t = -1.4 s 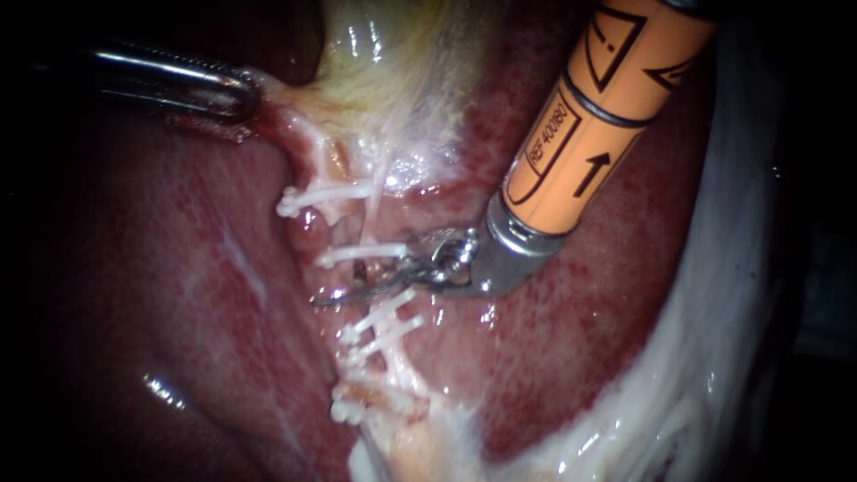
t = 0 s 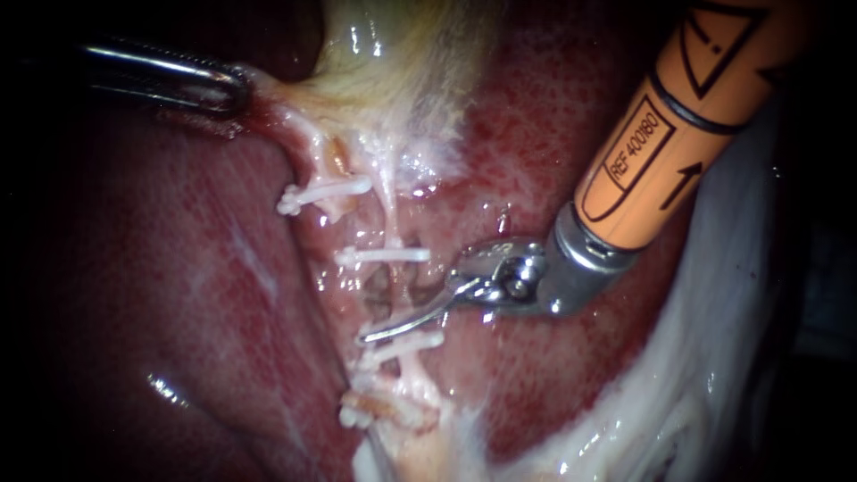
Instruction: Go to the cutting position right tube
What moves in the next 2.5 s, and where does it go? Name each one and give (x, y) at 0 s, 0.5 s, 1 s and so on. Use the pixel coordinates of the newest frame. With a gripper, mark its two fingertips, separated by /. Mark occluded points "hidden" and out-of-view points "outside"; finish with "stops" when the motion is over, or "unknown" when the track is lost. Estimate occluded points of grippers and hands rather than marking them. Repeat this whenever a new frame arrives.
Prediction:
thin tube with white clips: (399, 284) (400, 282) (398, 280) (386, 282) (370, 284) (367, 284)
right gripper: (358, 340)/(404, 293) (369, 341)/(409, 292) (379, 341)/(403, 292) (369, 339)/(354, 292) (324, 344)/(306, 297) (308, 344)/(293, 297)

